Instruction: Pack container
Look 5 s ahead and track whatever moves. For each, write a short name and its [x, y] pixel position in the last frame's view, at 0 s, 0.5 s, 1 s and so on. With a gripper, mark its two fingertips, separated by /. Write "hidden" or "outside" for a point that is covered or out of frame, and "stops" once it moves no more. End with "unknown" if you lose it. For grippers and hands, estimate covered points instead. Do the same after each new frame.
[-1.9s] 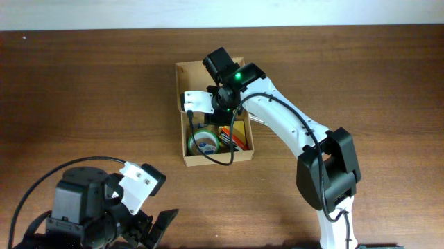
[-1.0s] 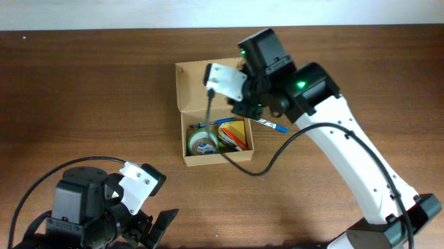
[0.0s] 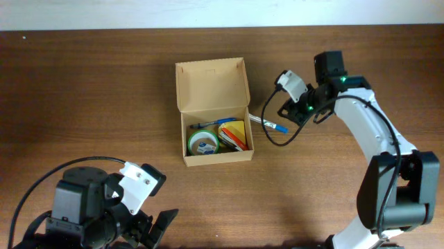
white marker with blue cap: [268, 124] [268, 124] [268, 124] [268, 124] [268, 124] [271, 104] [273, 85] [269, 74] [240, 95] [228, 122] [223, 138]
robot's right gripper: [279, 113]/[284, 108] [269, 125]/[276, 116] [266, 126]/[273, 117] [266, 127]/[272, 119] [269, 128]/[273, 122] [272, 123]/[273, 123] [275, 107]/[275, 107] [280, 76]/[280, 76] [250, 98]/[250, 98] [221, 133]/[221, 133] [226, 142]/[226, 142]

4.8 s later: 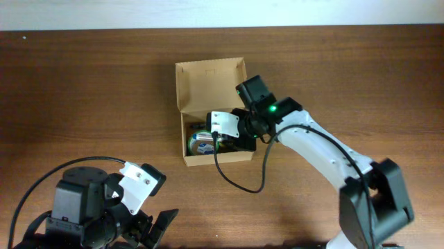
robot's left gripper: [143, 185]/[177, 212] [143, 185]/[177, 212] [143, 185]/[177, 212] [143, 185]/[177, 212] [143, 185]/[177, 212] [143, 185]/[177, 212] [146, 173]/[180, 200] [158, 141]/[192, 176] [156, 111]/[193, 130] [148, 88]/[183, 94] [148, 72]/[183, 78]
robot's right gripper: [224, 140]/[224, 139] [226, 143]/[226, 139] [229, 144]/[229, 135] [223, 128]/[224, 118] [230, 94]/[230, 94] [262, 88]/[262, 88] [270, 88]/[270, 88] stops

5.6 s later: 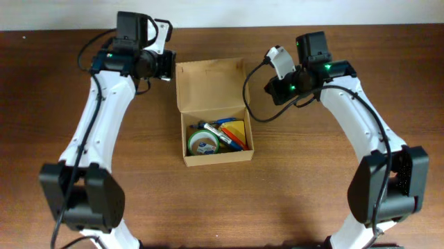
cardboard box with hinged lid: [214, 112] [214, 112] [215, 111] [218, 109] [219, 113] [217, 127] [216, 132] stops
robot's left gripper: [169, 63]/[169, 63] [163, 75]/[163, 75] [184, 74]/[184, 74] [193, 69]/[193, 69] [192, 58]/[192, 58] [199, 76]/[199, 76] [189, 94]/[189, 94] [180, 100]/[180, 100] [186, 128]/[186, 128] [190, 136]/[190, 136] [190, 142]/[190, 142]
robot's right gripper: [267, 89]/[267, 89] [264, 86]/[264, 86] [251, 87]/[251, 87] [246, 89]/[246, 89] [244, 78]/[244, 78] [236, 96]/[236, 96] [242, 113]/[242, 113] [257, 119]/[257, 119] [252, 138]/[252, 138] [248, 144]/[248, 144] [249, 151]/[249, 151]

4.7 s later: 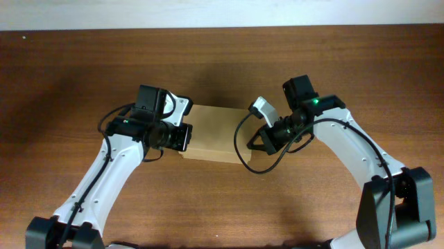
robot's left gripper: [190, 138]/[190, 138] [190, 142]/[190, 142] [190, 146]/[190, 146] [173, 167]/[173, 167] [169, 174]/[169, 174] [180, 178]/[180, 178] [163, 187]/[182, 194] [154, 186]/[189, 199] [125, 189]/[165, 197] [146, 168]/[181, 181] [160, 171]/[191, 186]
robot's right gripper: [249, 147]/[249, 147] [247, 151]/[247, 151] [249, 152]/[249, 152] [268, 148]/[268, 148] [285, 149]/[285, 149] [299, 178]/[299, 178] [310, 227]/[345, 201] stops

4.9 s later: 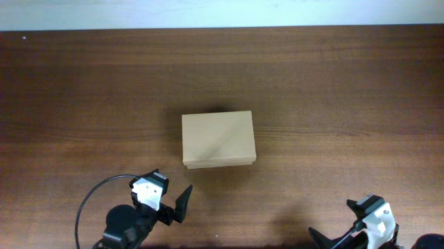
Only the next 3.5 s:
robot's right gripper: [310, 228]/[345, 202] [310, 228]/[345, 202] [310, 228]/[345, 202] [296, 203]/[330, 179] [275, 194]/[304, 174] stops

